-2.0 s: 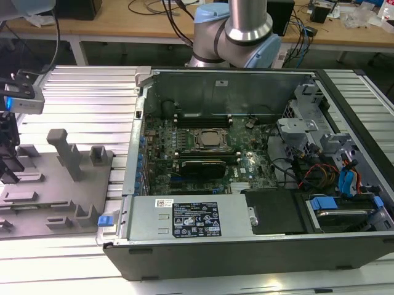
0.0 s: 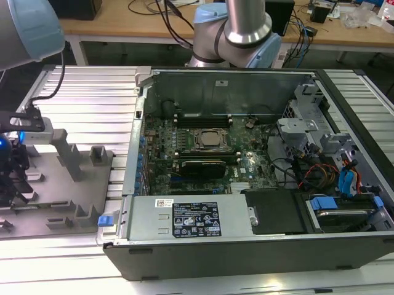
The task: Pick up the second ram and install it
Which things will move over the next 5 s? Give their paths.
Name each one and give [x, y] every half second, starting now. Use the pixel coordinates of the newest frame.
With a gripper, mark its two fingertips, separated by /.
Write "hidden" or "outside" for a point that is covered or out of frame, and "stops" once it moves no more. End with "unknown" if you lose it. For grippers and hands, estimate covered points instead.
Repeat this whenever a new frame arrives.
green RAM stick: [33, 206] [33, 206] [33, 206] [33, 206] [33, 206] [34, 206] [34, 205] [34, 205] [31, 201] [26, 195] [21, 189]
gripper: [22, 196]/[17, 207] [25, 200]/[21, 210] [28, 203]/[25, 213] [31, 204]/[28, 214] [31, 205]/[28, 214] [30, 208]/[29, 210] [30, 208]/[29, 210] [30, 208]/[29, 210] [26, 205]/[26, 207] [20, 198]/[20, 200] [14, 192]/[14, 194]

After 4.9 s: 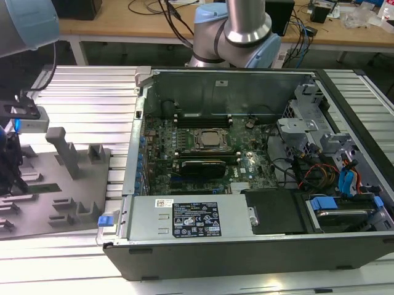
green RAM stick: [22, 191] [17, 183] [14, 177] [9, 169] [3, 161] [2, 155] [1, 149] [0, 142] [0, 136] [0, 129] [0, 123]
gripper: [16, 193]/[15, 195] [11, 188]/[10, 190] [6, 182]/[5, 184] outside outside outside outside outside outside outside outside

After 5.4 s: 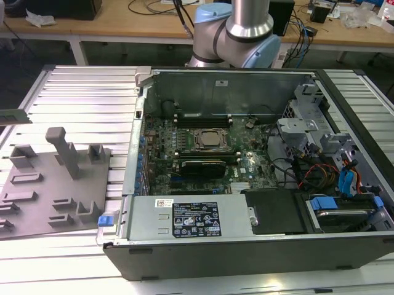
green RAM stick: [0, 117] [0, 108] [0, 102] [1, 103] [16, 102] [35, 102] [54, 102] [73, 101] [95, 100] [116, 99] [131, 98]
gripper: outside outside outside outside [5, 106]/[4, 108] [29, 106]/[28, 107] [50, 105]/[50, 107] [67, 104]/[67, 106] [90, 104]/[90, 105] [115, 102]/[115, 104] [130, 102]/[130, 103]

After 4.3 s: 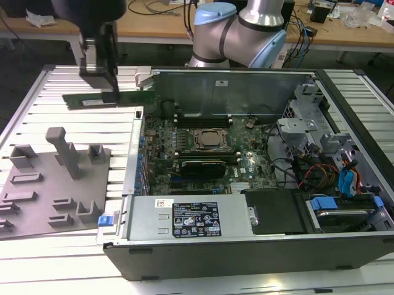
green RAM stick: [110, 100] [125, 99] [144, 98] [169, 95] [194, 93] [211, 91] [228, 88] [240, 86] [240, 87] [239, 93] [237, 101]
gripper: [108, 103]/[108, 104] [124, 102]/[124, 104] [140, 101]/[140, 103] [158, 100]/[159, 101] [177, 98]/[178, 99] [204, 93]/[204, 95] [223, 90]/[223, 91] [235, 89]/[236, 90] [235, 89]/[235, 90] [234, 94]/[234, 95] [232, 104]/[232, 105]

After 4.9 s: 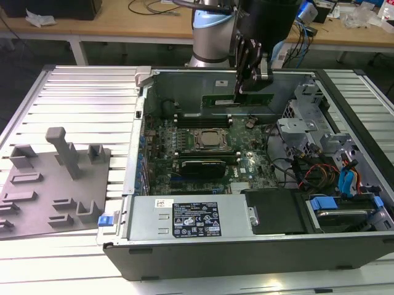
green RAM stick: [238, 100] [237, 104] [236, 109] [235, 112] [235, 113] [234, 114] [233, 118] [231, 125] [231, 127] [228, 128] [225, 128]
gripper: [232, 102]/[233, 103] [231, 109]/[231, 111] [230, 113]/[230, 114] [230, 113]/[230, 114] [230, 113]/[230, 115] [229, 116]/[230, 117] [229, 119]/[229, 120] [227, 126]/[227, 128] [226, 129]/[227, 130] [225, 131]/[226, 132] [221, 130]/[221, 131]

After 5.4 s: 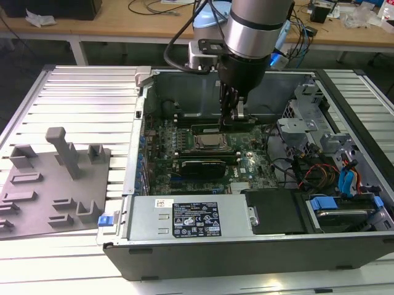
green RAM stick: [223, 129] [220, 130] [218, 131] [218, 132] [217, 134] [216, 137] [215, 140] [214, 142] [213, 145] [211, 148] [210, 151]
gripper: [218, 131]/[218, 132] [216, 131]/[216, 132] [214, 132]/[214, 134] [213, 134]/[213, 135] [212, 135]/[212, 137] [211, 138]/[211, 139] [211, 141]/[211, 142] [209, 144]/[209, 145] [207, 147]/[207, 148] [206, 149]/[206, 150] [205, 151]/[205, 152]

